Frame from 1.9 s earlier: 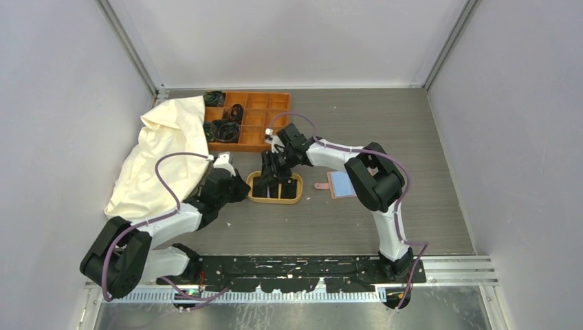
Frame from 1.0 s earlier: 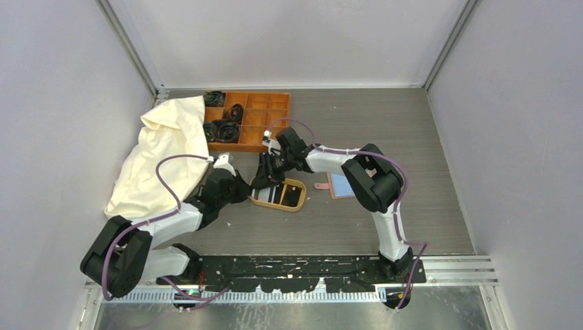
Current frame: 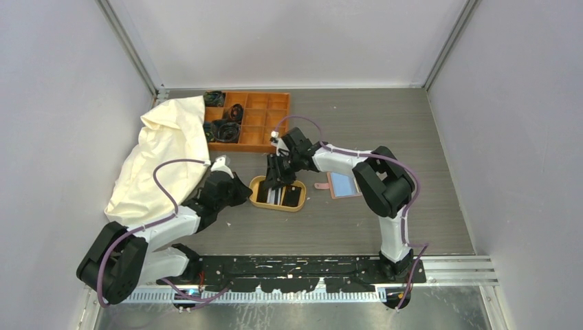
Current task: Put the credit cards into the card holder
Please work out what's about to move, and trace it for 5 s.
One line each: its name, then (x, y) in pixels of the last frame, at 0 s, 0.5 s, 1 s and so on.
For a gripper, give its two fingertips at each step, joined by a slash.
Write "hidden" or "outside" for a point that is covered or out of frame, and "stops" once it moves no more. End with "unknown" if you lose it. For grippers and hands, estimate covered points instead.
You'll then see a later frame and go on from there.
black credit card: (275, 192) (276, 191) (276, 190) (276, 189) (277, 188) (278, 188) (279, 185) (289, 174) (303, 177) (302, 188) (306, 191)
robot's left gripper: (249, 191)/(251, 191) (250, 191)/(251, 190) (251, 190)/(253, 189) (251, 189)/(252, 189) (251, 189)/(254, 188) (250, 186)/(253, 185) (248, 187)/(254, 185) (253, 188)/(264, 187) (266, 188)/(272, 193) (287, 202)/(293, 212) (300, 198)/(301, 199)
robot's right gripper: (265, 188)/(272, 188) (264, 187)/(271, 188) (257, 184)/(265, 186) (259, 190)/(267, 191) (263, 185)/(270, 187) (270, 181)/(274, 182) (278, 180)/(278, 180) (291, 169)/(291, 169) (307, 171)/(307, 171) (306, 180)/(306, 180) (303, 186)/(303, 186)

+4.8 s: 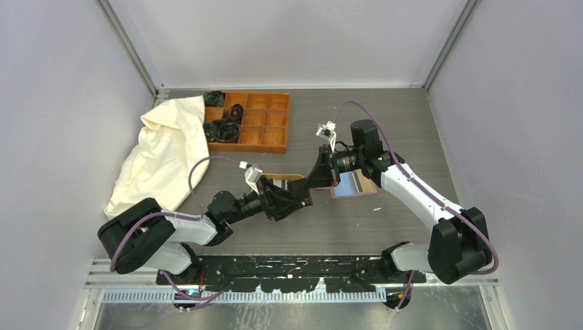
black credit card: (300, 192) (318, 187) (336, 182) (355, 176) (358, 181) (357, 182) (356, 182) (355, 182) stops
robot's left gripper: (298, 196)/(302, 203) (300, 197)/(301, 198) (294, 191)/(298, 197) (314, 187)/(322, 194) (325, 190)/(333, 202) (327, 187)/(334, 196) (328, 182)/(335, 187) stops
robot's right gripper: (303, 185)/(303, 185) (303, 188)/(303, 186) (313, 174)/(313, 174) (361, 164)/(361, 164) (361, 176)/(361, 176) (361, 176)/(361, 176) (361, 172)/(361, 172) (359, 176)/(359, 176) stops

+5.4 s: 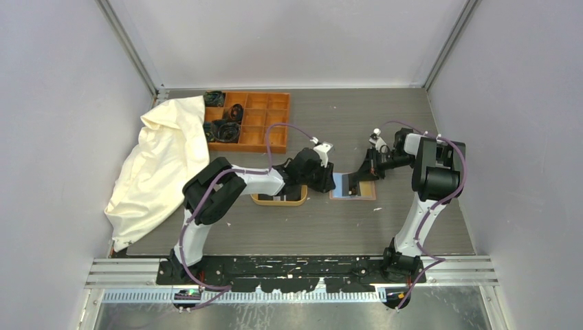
robot's left gripper: (329, 184)/(335, 187) (337, 191)/(344, 195) (360, 193)/(366, 196) (362, 193)/(368, 196) (355, 185)/(361, 188) (351, 186)/(357, 189) (365, 187)/(368, 188) (359, 188)/(363, 189) (354, 185)/(358, 186) (346, 182)/(350, 183) (333, 182)/(337, 184)

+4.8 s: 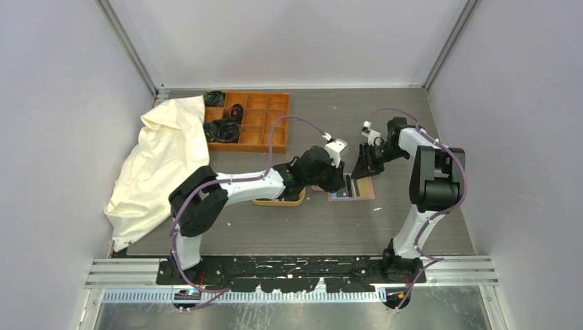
robot's left gripper: (341, 181)/(344, 183) (322, 175)/(326, 177) (324, 183)/(329, 185) (321, 180)/(327, 183) (311, 162)/(328, 171) (313, 174)/(326, 178) (321, 187)/(330, 189) (324, 187)/(333, 188) (325, 188)/(334, 188) (327, 186)/(336, 186) (333, 184)/(341, 185)
robot's right gripper: (351, 177)/(354, 178) (351, 182)/(352, 182) (346, 185)/(346, 185) stops

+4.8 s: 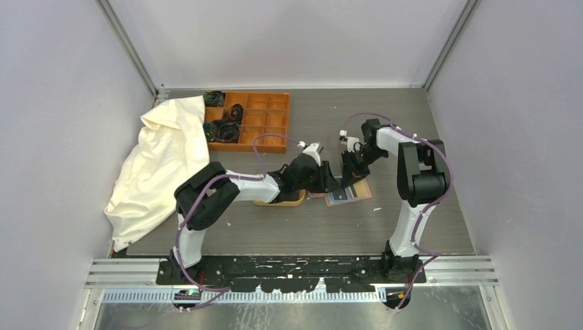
black credit card: (340, 189) (344, 189) (349, 188) (354, 188) stops
robot's left gripper: (330, 185)/(339, 186) (336, 185)/(344, 185) (345, 179)/(354, 179) (355, 175)/(365, 178) (294, 156)/(313, 172) (237, 178)/(259, 182) (238, 193)/(252, 192) (246, 194)/(251, 194) (250, 194)/(251, 194) stops
robot's right gripper: (342, 186)/(343, 186) (343, 181)/(345, 181) (358, 167)/(361, 167) (376, 154)/(381, 154) (349, 166)/(360, 151) (296, 184)/(305, 172) (265, 186)/(274, 183) (266, 185)/(275, 184) (262, 186)/(269, 187) (256, 183)/(260, 184) (258, 191)/(265, 192)

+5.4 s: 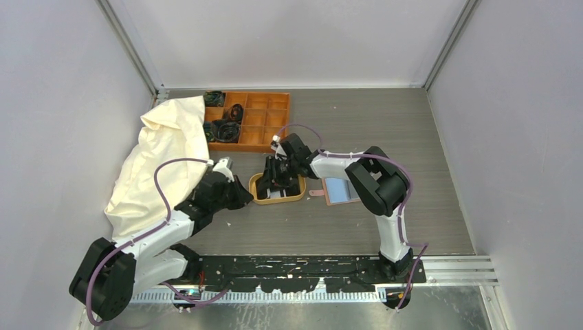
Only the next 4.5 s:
white credit card: (275, 187) (275, 187) (275, 186) (277, 184) (283, 182) (289, 178) (290, 174) (289, 174) (290, 176) (291, 181)
robot's left gripper: (251, 196)/(252, 196) (250, 196)/(255, 195) (249, 195)/(254, 194) (250, 194)/(256, 193) (253, 197)/(261, 196) (261, 198)/(268, 196) (266, 192)/(272, 193) (281, 181)/(285, 184) (288, 174)/(288, 176) (290, 175)/(290, 176)
robot's right gripper: (258, 190)/(264, 191) (264, 183)/(268, 185) (270, 181)/(273, 182) (277, 179)/(277, 179) (285, 176)/(286, 176) (291, 172)/(291, 172) (292, 169)/(292, 169) (292, 168)/(292, 168) (292, 170)/(292, 170) (293, 175)/(293, 175)

